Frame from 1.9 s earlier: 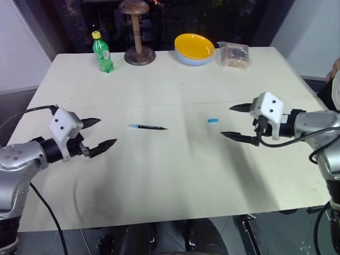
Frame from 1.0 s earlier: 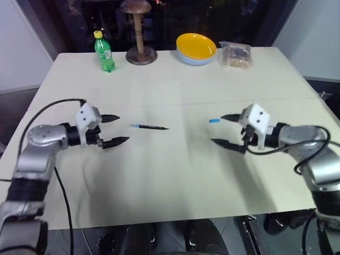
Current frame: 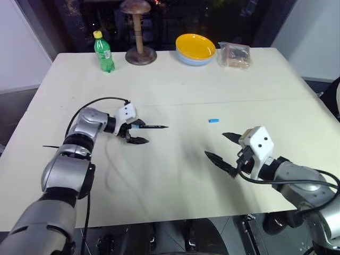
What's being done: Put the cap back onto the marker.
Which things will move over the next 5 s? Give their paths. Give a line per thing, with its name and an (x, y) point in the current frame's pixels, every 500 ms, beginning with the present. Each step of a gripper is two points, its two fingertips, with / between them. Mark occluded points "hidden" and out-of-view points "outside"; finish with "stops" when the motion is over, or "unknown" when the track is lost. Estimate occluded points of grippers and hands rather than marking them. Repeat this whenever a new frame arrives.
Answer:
black marker: (149, 127) (150, 131) (149, 131) (140, 127) (139, 132) (138, 130) (138, 130) (138, 129) (138, 127) stops
left gripper: (146, 124)/(149, 141) (147, 131)/(148, 133) (146, 131)/(147, 134) (137, 126)/(137, 130) (134, 132)/(135, 136) (133, 130)/(134, 134) (134, 130)/(135, 133) (134, 129)/(135, 133) (134, 126)/(135, 131) stops
right gripper: (222, 133)/(204, 151) (223, 131)/(205, 149) (223, 124)/(206, 142) (214, 102)/(203, 122) (213, 108)/(207, 125) (213, 110)/(206, 126) (215, 111)/(208, 127) (215, 113)/(209, 126) (214, 115)/(209, 124) (212, 117)/(210, 122) (211, 118)/(209, 122)

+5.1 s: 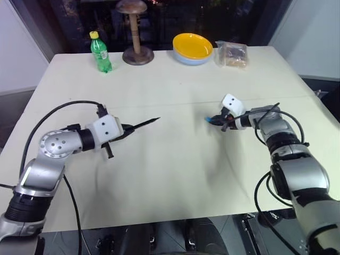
black marker: (138, 126) (142, 128) (153, 122) (152, 123) (152, 122) (153, 121) (153, 121) (154, 122) (154, 124) stops
blue marker cap: (210, 120) (200, 120) (189, 119) (186, 122) (184, 123) (182, 121) (180, 121) (177, 122) (176, 124) (174, 125) (173, 125)
left gripper: (134, 126)/(135, 130) (138, 127)/(139, 131) (149, 121)/(149, 125) (147, 121)/(148, 125) (148, 119)/(148, 124) (148, 119)/(148, 123) (149, 119)/(149, 124) (150, 120)/(150, 124) (150, 122)/(150, 126) stops
right gripper: (210, 118)/(208, 122) (200, 118)/(198, 122) (189, 116)/(187, 121) (187, 119)/(185, 124) (184, 120)/(182, 125) (182, 118)/(181, 123) (180, 119)/(178, 124) (177, 119)/(176, 124) (176, 121)/(174, 126) (174, 123)/(173, 127) (173, 122)/(172, 127)

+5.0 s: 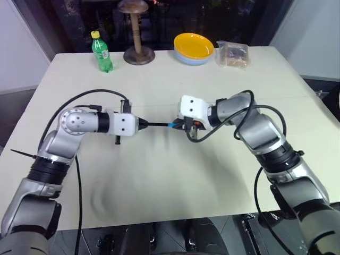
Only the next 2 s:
black marker: (152, 124) (152, 124) (145, 135) (127, 141) (103, 147)
blue marker cap: (173, 125) (172, 124) (166, 134) (141, 134) (108, 132)
left gripper: (148, 122)/(148, 126) (147, 122)/(147, 126) (141, 133)/(141, 137) (122, 142)/(124, 146) (99, 154)/(103, 156)
right gripper: (173, 122)/(172, 127) (172, 122)/(171, 127) (171, 113)/(170, 134) (177, 112)/(172, 136) (184, 116)/(174, 138)

